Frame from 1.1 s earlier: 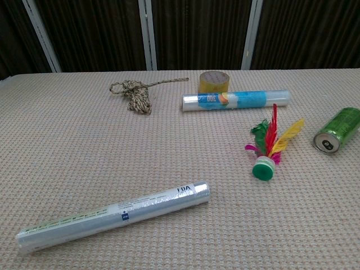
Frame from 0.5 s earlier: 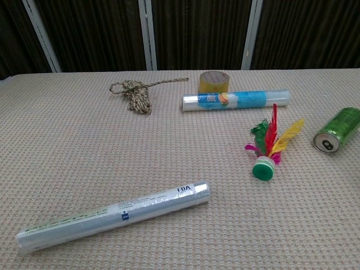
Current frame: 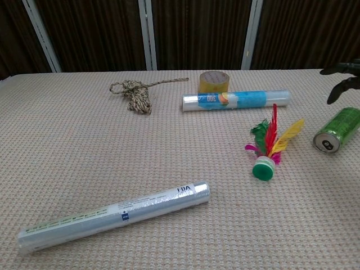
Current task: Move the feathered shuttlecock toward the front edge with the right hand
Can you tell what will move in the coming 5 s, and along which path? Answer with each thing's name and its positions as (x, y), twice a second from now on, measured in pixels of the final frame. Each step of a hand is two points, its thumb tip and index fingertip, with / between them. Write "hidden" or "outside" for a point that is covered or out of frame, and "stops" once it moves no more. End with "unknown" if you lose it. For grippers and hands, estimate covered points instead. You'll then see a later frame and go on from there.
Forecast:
feathered shuttlecock: (270, 147) (270, 147) (270, 147) (270, 147) (276, 149) (280, 147) (296, 140) (326, 143) (339, 185) (341, 203) (341, 214)
right robot hand: (359, 127)/(328, 103) (326, 154)/(287, 130) (292, 144)/(256, 123) (281, 139)/(249, 121) (284, 140)/(261, 124) (288, 138)/(273, 125) (315, 124)/(303, 113) (357, 107)/(350, 102) (359, 133)/(359, 128) (359, 146)/(359, 141) outside

